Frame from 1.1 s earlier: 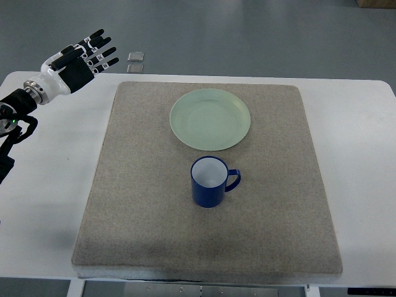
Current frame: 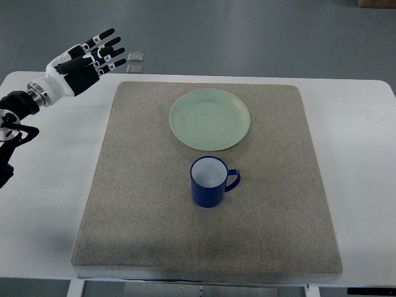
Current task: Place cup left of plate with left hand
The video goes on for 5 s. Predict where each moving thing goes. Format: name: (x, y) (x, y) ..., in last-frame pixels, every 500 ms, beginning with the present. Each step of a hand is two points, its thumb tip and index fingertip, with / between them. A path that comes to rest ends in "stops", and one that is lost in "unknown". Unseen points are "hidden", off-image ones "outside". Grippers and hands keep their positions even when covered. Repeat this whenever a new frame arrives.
blue mug with white interior: (212, 181) (212, 181) (212, 181) (212, 181) (212, 181) (212, 182) (213, 184) (214, 186) (214, 189) (211, 183) (176, 128)
black and white robot hand: (92, 60)/(114, 30) (118, 101)/(136, 63) (145, 142)/(159, 95) (174, 182)/(189, 132) (193, 200)/(212, 150) (203, 204)/(223, 154) (206, 206)/(227, 157) (209, 207)/(230, 161) (210, 206)/(231, 166) (209, 196)/(227, 162) (177, 139)/(189, 104)

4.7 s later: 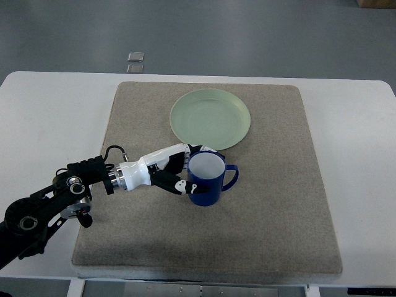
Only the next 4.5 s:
blue mug with white interior: (209, 178) (151, 90) (137, 102) (124, 115) (124, 117) (126, 119) stops
black and white robot hand: (208, 189)/(225, 157) (154, 100)/(161, 65) (142, 110)/(145, 78) (131, 120)/(129, 92) (132, 122)/(129, 93) (132, 126)/(128, 91) (104, 110)/(111, 73) (70, 91)/(92, 52) (58, 68)/(82, 39) (59, 58)/(85, 38)

